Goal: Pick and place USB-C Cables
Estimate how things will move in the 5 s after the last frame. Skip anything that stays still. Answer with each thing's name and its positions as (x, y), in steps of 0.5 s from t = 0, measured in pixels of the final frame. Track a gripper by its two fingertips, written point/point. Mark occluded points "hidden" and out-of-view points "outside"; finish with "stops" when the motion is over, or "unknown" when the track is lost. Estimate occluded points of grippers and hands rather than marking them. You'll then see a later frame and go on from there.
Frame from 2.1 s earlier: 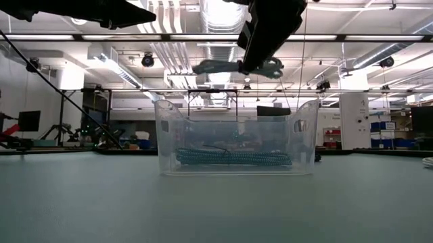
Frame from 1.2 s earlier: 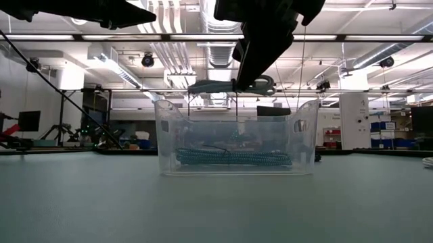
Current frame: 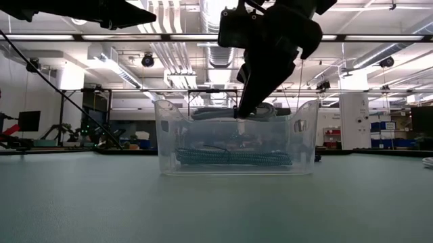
white coiled cable with dark strap: (234, 112) (217, 110) (217, 126) (221, 133) (221, 138) (221, 144) (221, 150) (221, 156) stops
right gripper: (241, 117)/(238, 111) (224, 114)/(222, 109) (224, 130)/(222, 124) (227, 137)/(226, 131) (228, 142)/(226, 137) (228, 148)/(226, 143) (227, 146)/(226, 141) (225, 137)/(226, 133) (227, 100)/(227, 96) (246, 78)/(245, 74) (271, 111)/(274, 109)

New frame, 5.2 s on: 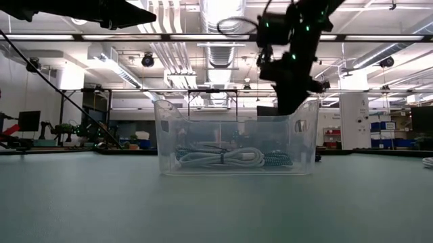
dark purple bundled cable: (300, 157) (300, 157) (300, 157) (301, 157) (304, 157) (306, 156) (308, 155) (291, 129) (272, 80) (262, 37) (259, 29)
left gripper: (156, 16)/(155, 19) (156, 16)/(155, 19) (156, 16)/(155, 19) (156, 16)/(155, 19) (156, 16)/(155, 19) (156, 16)/(155, 19) (156, 16)/(155, 19) (158, 6)/(157, 10) (166, 0)/(166, 1) (188, 0)/(189, 0) (210, 0)/(212, 0)
right gripper: (281, 124)/(286, 123) (281, 149)/(306, 150) (281, 152)/(311, 154) (287, 155)/(311, 156) (297, 156)/(311, 158) (304, 157)/(311, 158) (305, 156)/(311, 157) (289, 129)/(293, 131) (269, 79)/(271, 83) (257, 34)/(259, 39) (254, 24)/(256, 30)

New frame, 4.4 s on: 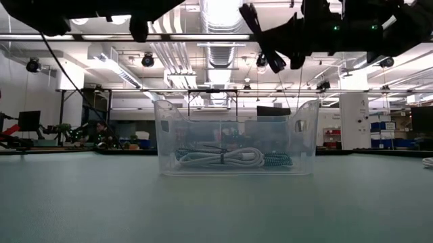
dark purple bundled cable: (262, 38) (260, 30) (259, 26) (259, 26) (260, 26) (260, 26) (260, 26) (260, 25) (260, 24) (261, 23) (257, 25)
left gripper: (184, 0)/(185, 0) (206, 0)/(207, 0) (223, 0)/(224, 1) (233, 0)/(233, 3) (243, 0)/(242, 5) (251, 1)/(248, 7) (258, 1)/(255, 9) (263, 2)/(259, 9) (264, 2)/(260, 8) stops
right gripper: (258, 36)/(260, 41) (255, 26)/(256, 32) (253, 19)/(254, 26) (253, 19)/(254, 25) (253, 18)/(254, 25) (253, 18)/(254, 24) (253, 17)/(254, 24) (255, 15)/(256, 23) (259, 11)/(259, 23) (268, 4)/(268, 15) (287, 0)/(285, 1)

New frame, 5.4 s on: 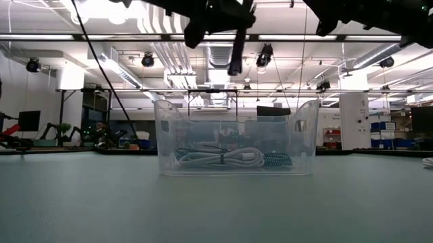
dark purple bundled cable: (242, 31) (229, 34) (217, 38) (226, 36) (232, 57) (235, 78) (240, 92) (242, 110) (242, 120) stops
left gripper: (254, 18)/(252, 22) (245, 29)/(244, 28) (236, 40)/(235, 34) (246, 41)/(243, 33) (250, 61)/(247, 52) (250, 83)/(247, 73) (254, 98)/(251, 88) (255, 116)/(253, 105) (255, 125)/(253, 115) stops

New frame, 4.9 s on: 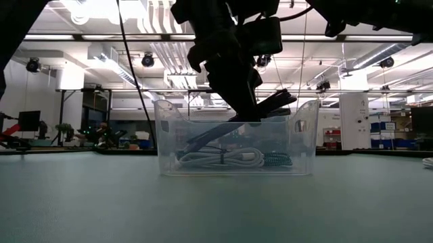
dark purple bundled cable: (242, 121) (242, 121) (246, 148) stops
left gripper: (255, 126)/(253, 116) (256, 126)/(253, 116) (259, 127)/(259, 122) (259, 113)/(261, 110) (257, 47)/(261, 45) (248, 32)/(249, 32) (238, 17)/(237, 20) (229, 11)/(226, 16) (220, 18)/(217, 22) (210, 19)/(207, 23) (190, 19)/(188, 23)
right gripper: (299, 0)/(298, 0) (299, 0)/(298, 0) (299, 0)/(298, 0) (299, 0)/(298, 0) (308, 0)/(304, 5) (317, 22)/(308, 27) (326, 44)/(311, 49) (352, 67)/(337, 72) (403, 93)/(395, 97) (432, 116)/(431, 119) (432, 134)/(432, 135)

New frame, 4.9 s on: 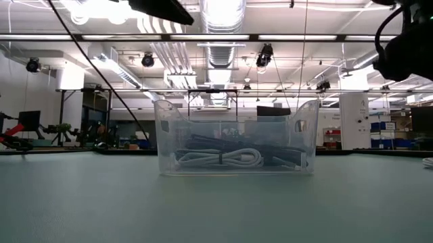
small white bundled cable: (432, 163) (432, 163) (432, 163) (431, 163) (430, 163) (429, 163) (423, 151) (380, 111) (337, 69) (297, 28) (269, 8)
left gripper: (194, 20)/(191, 24) (174, 14)/(172, 18) (161, 13)/(160, 17) (160, 16)/(158, 20) (160, 16)/(158, 20) (160, 16)/(158, 20) (161, 13)/(160, 18) outside outside outside outside
right gripper: (432, 132)/(432, 133) (432, 143)/(432, 143) (432, 156)/(432, 154) (432, 166)/(432, 162) (432, 167)/(432, 163) (432, 167)/(432, 163) (432, 155)/(428, 150) (375, 113)/(373, 108) (324, 68)/(324, 63) (286, 24)/(286, 20) (260, 2)/(259, 0)

